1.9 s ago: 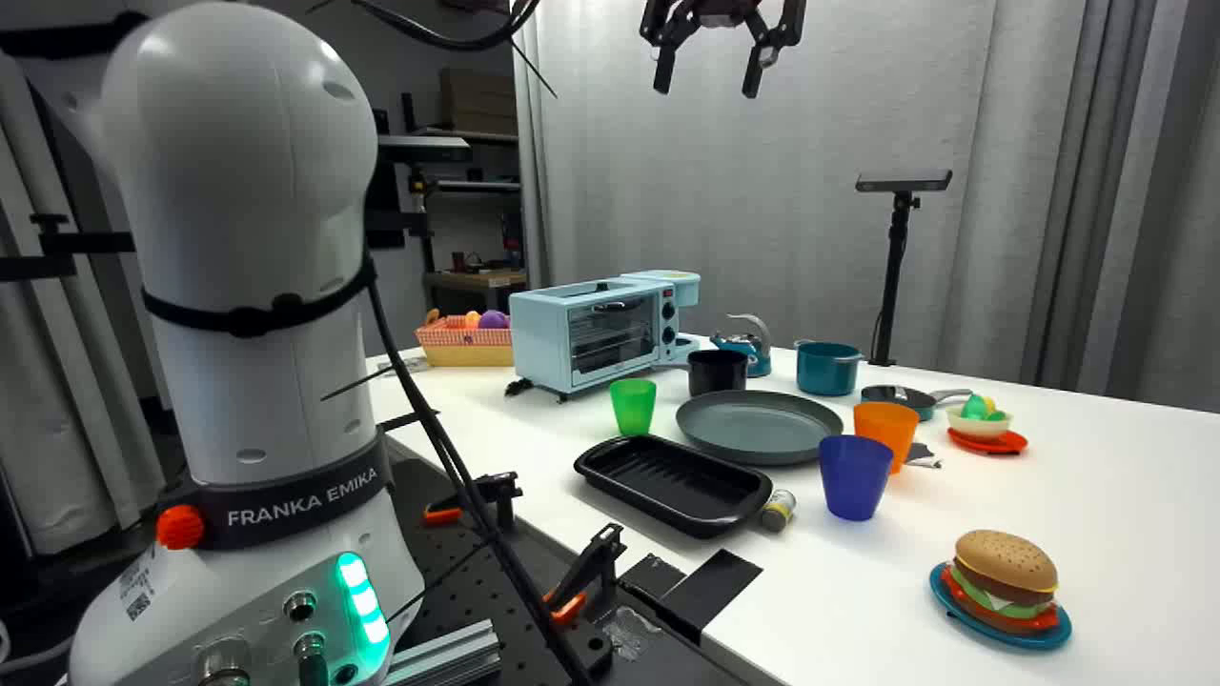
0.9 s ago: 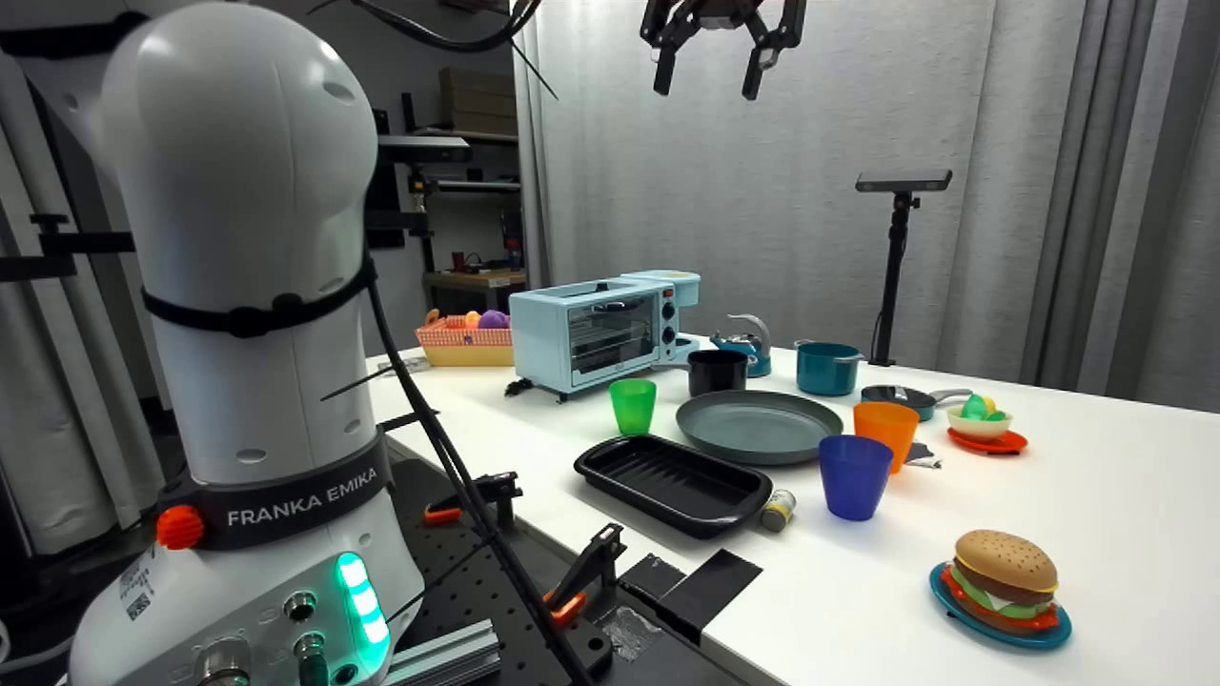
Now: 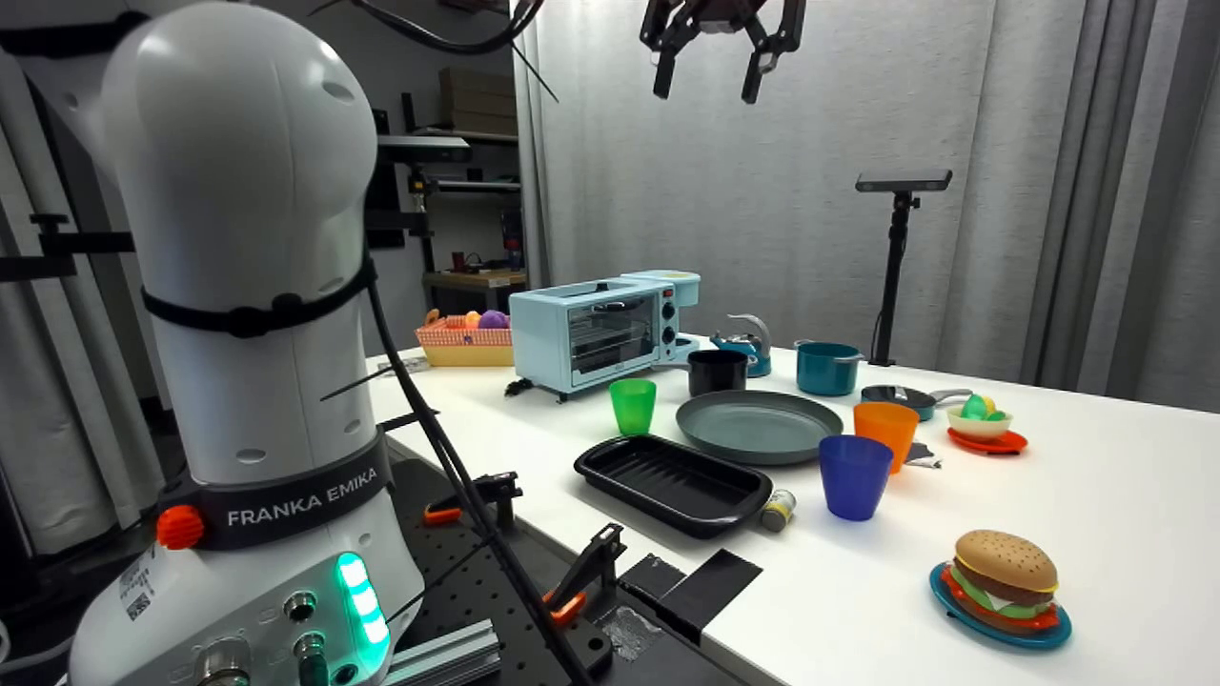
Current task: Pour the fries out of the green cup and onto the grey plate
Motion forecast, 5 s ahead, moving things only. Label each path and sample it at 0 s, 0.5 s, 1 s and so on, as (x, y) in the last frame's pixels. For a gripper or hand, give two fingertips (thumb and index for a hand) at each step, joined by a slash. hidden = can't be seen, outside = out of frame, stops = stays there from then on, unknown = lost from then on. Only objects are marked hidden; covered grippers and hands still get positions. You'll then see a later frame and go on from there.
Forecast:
gripper: (749, 99)/(667, 97) (757, 130)/(676, 128) (746, 185)/(669, 180) (731, 236)/(656, 229) (733, 286)/(658, 281) (722, 328)/(650, 322) (713, 334)/(647, 333) (696, 348)/(632, 347) (692, 353)/(628, 351) (689, 361)/(625, 359) (671, 372)/(613, 371)

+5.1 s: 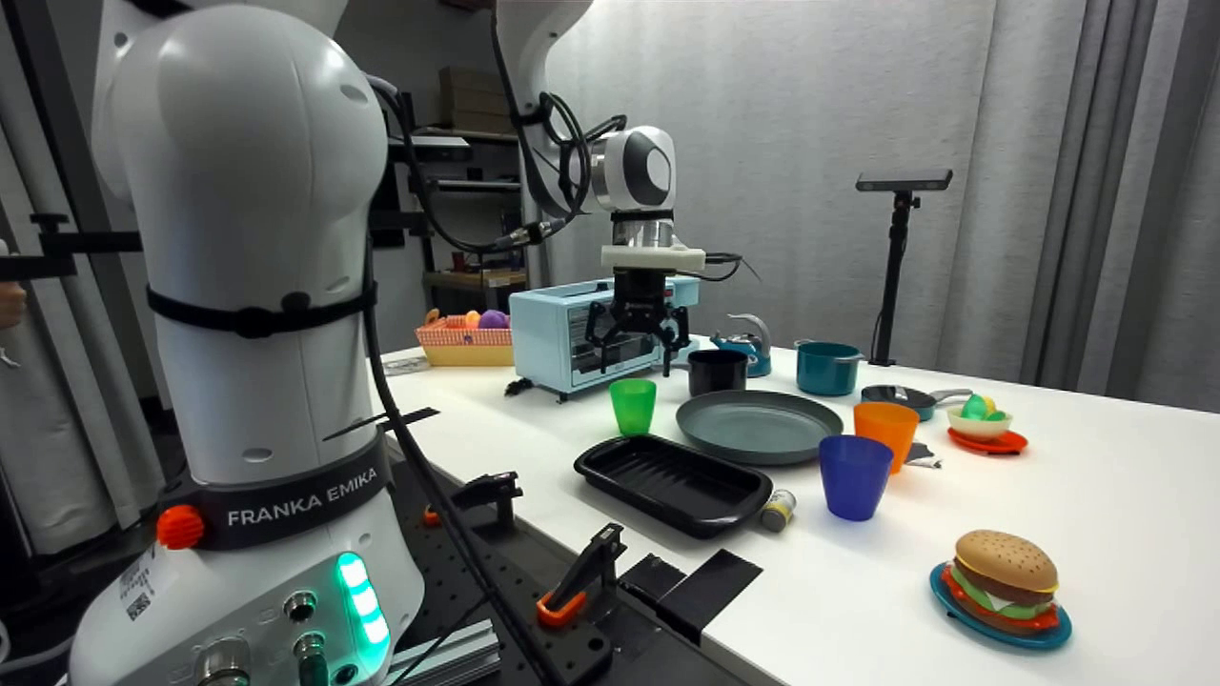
green cup: (633, 406) (633, 406) (633, 406) (633, 406) (631, 407) (631, 406) (646, 393) (667, 357) (698, 328) (739, 318) (766, 316)
human hand: (6, 263)/(23, 290) (11, 250)/(29, 278) outside outside outside outside outside (38, 206)/(76, 213) (67, 230)/(104, 244) (89, 250)/(127, 265) (70, 262)/(108, 272)
gripper: (665, 376)/(608, 374) (650, 383)/(596, 381) (640, 388)/(588, 386) (633, 397)/(582, 394) (619, 409)/(591, 407) (613, 404)/(608, 404) (629, 392)/(626, 392) (645, 357)/(642, 358) (679, 325)/(677, 326) (721, 320)/(718, 321) (745, 320)/(743, 321)

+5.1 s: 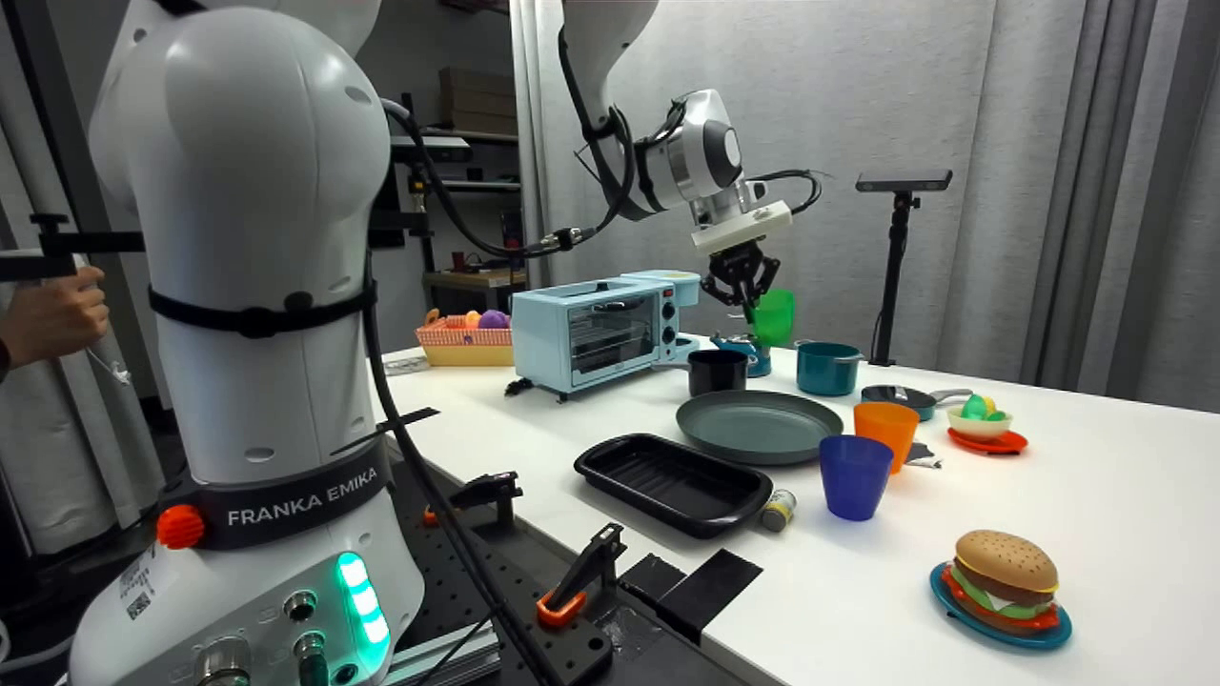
green cup: (772, 316) (780, 323) (774, 315) (779, 304) (793, 295) (763, 289) (756, 282) (759, 277) stops
yellow toy fries: hidden (774, 328) (770, 318) (776, 309) (789, 303) (760, 300) (754, 293) stops
human hand: (63, 265)/(101, 274) (27, 275)/(62, 287) (10, 283)/(38, 303) outside outside outside outside outside outside outside outside
gripper: (752, 320)/(750, 321) (763, 328)/(760, 329) (746, 323)/(744, 323) (765, 301)/(763, 302) (766, 300)/(763, 300) (733, 295)/(731, 295) (738, 280)/(736, 279) (738, 273)/(736, 272) (751, 259)/(749, 258) (751, 265)/(749, 263) (747, 269)/(745, 268)

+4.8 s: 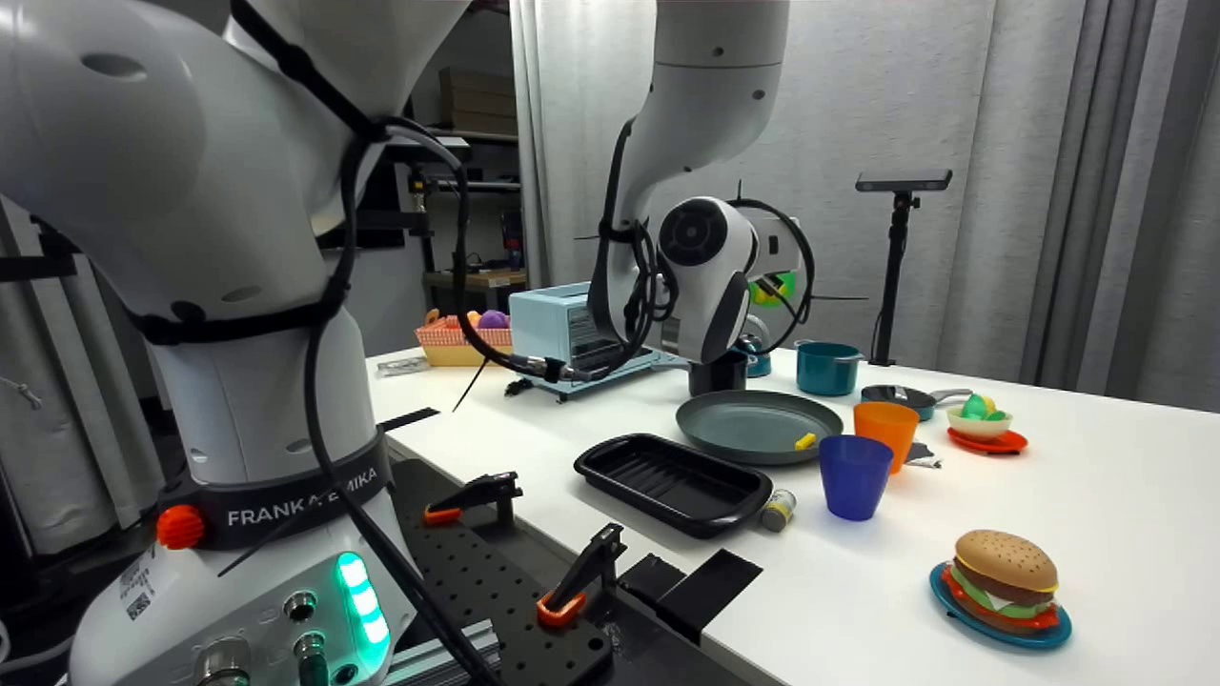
green cup: (770, 282) (759, 267) (764, 248) (755, 242) (750, 245) (746, 238) (735, 245) (715, 292) (686, 351) (667, 377) (665, 404)
yellow toy fries: (766, 293) (755, 277) (761, 261) (754, 426) (792, 437) (803, 440) stops
gripper: (751, 270)/(749, 268) (737, 252)/(735, 251) (742, 232)/(739, 230) (732, 223)/(729, 222) (724, 226)/(722, 225) (724, 236)/(721, 235) (714, 243)/(711, 243) (694, 295)/(692, 294) (664, 350)/(662, 350) (646, 375)/(643, 375) (644, 400)/(641, 400)

